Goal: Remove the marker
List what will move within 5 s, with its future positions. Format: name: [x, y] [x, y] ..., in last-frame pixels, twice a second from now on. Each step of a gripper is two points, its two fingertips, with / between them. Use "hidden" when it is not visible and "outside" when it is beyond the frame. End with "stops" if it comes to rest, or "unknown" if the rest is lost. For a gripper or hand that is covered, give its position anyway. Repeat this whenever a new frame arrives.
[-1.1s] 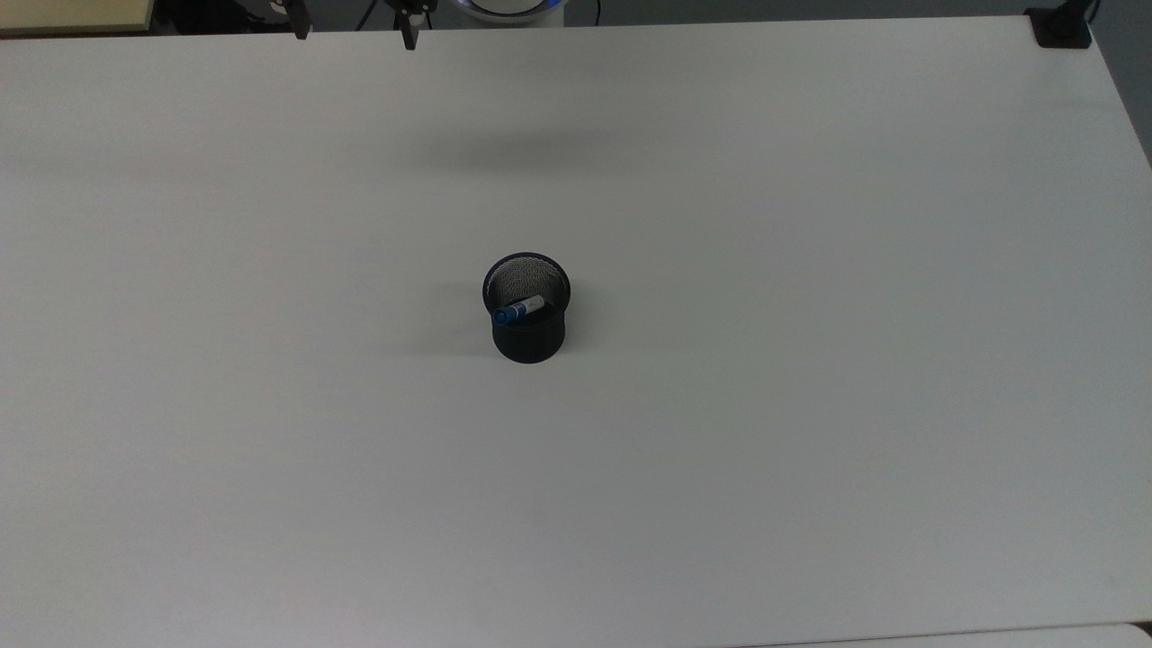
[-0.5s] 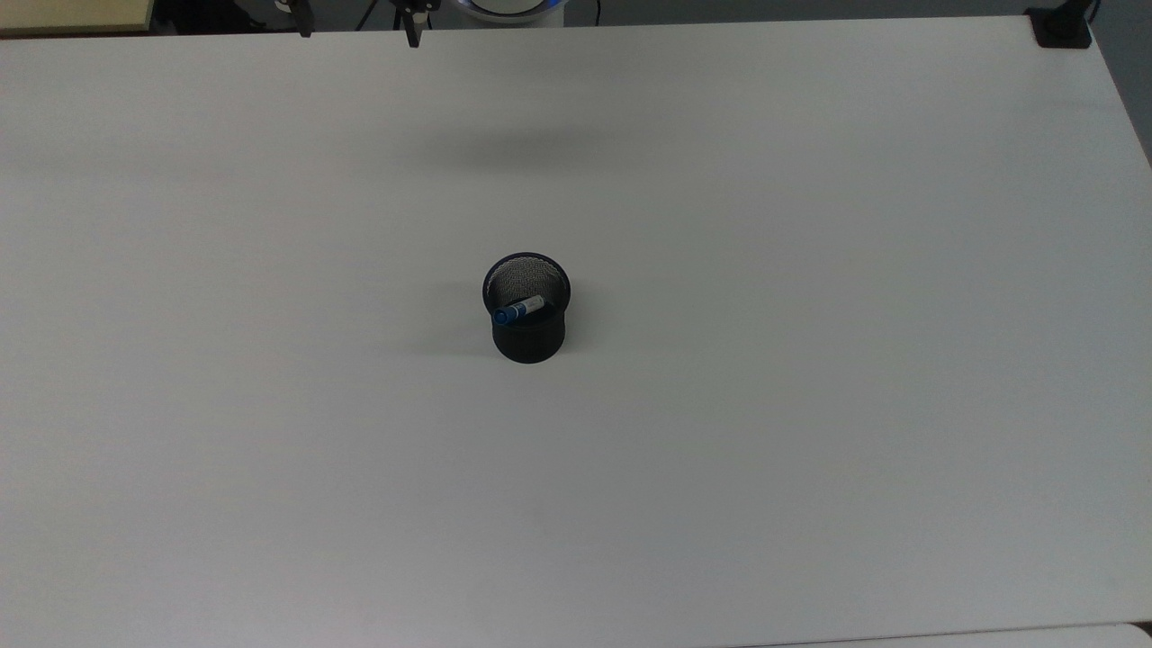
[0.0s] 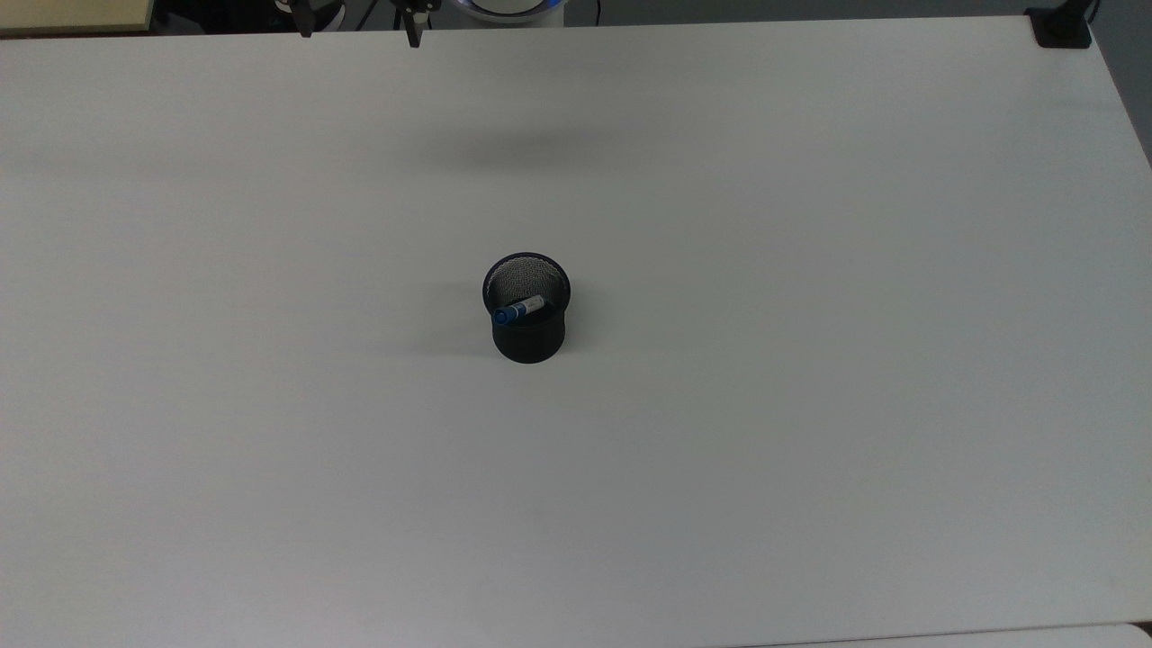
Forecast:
blue and white marker: [518, 311] [518, 311] [518, 311] [518, 311] [518, 311] [518, 311] [518, 311] [518, 311] [518, 309] [516, 302] [509, 290]
gripper: [317, 39]/[413, 47] [315, 39]/[411, 47] [315, 39]/[411, 47] [317, 42]/[414, 50] [354, 123]/[448, 131] [408, 255]/[495, 270] [441, 321]/[522, 342] [468, 328]/[537, 344] [495, 336]/[513, 340] [497, 326]/[512, 329] [491, 319]/[507, 323]

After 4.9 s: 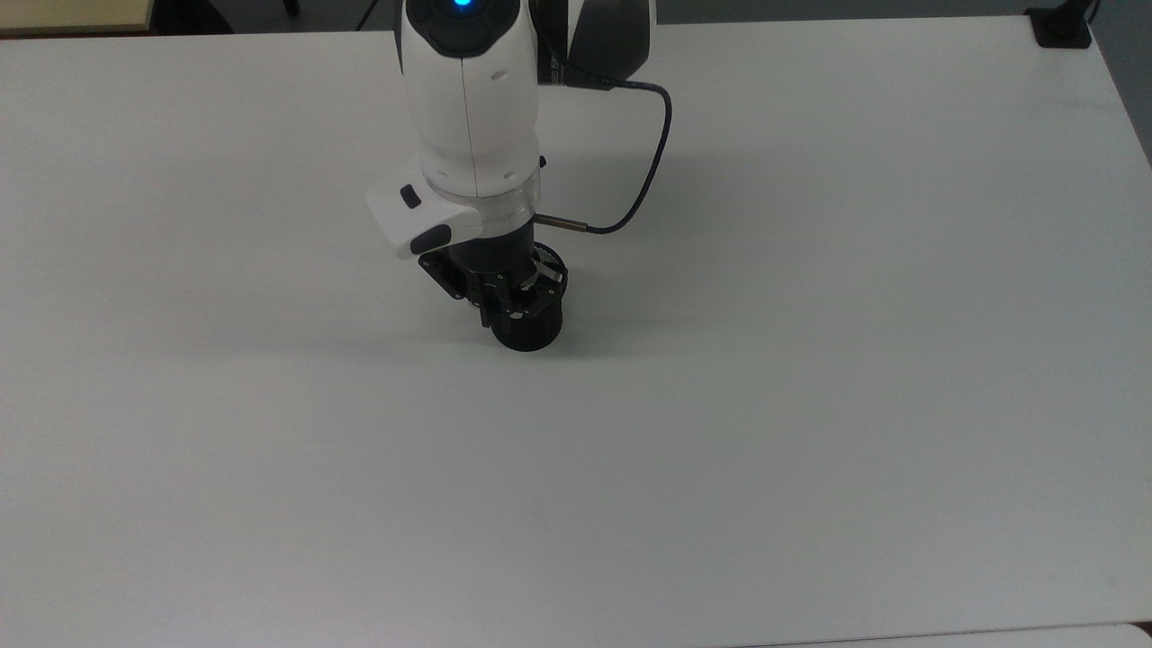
blue and white marker: [515, 301] [476, 240] [436, 180] hidden hidden hidden hidden hidden [550, 207] stops
gripper: [494, 325]/[509, 329] [453, 276]/[469, 280] [369, 141]/[386, 141] [499, 142]/[515, 140] [546, 184]/[561, 181] [553, 217]/[568, 214] [556, 249]/[577, 247] [529, 250]/[595, 244] [438, 199]/[529, 199] [396, 91]/[493, 94] [370, 93]/[465, 97]

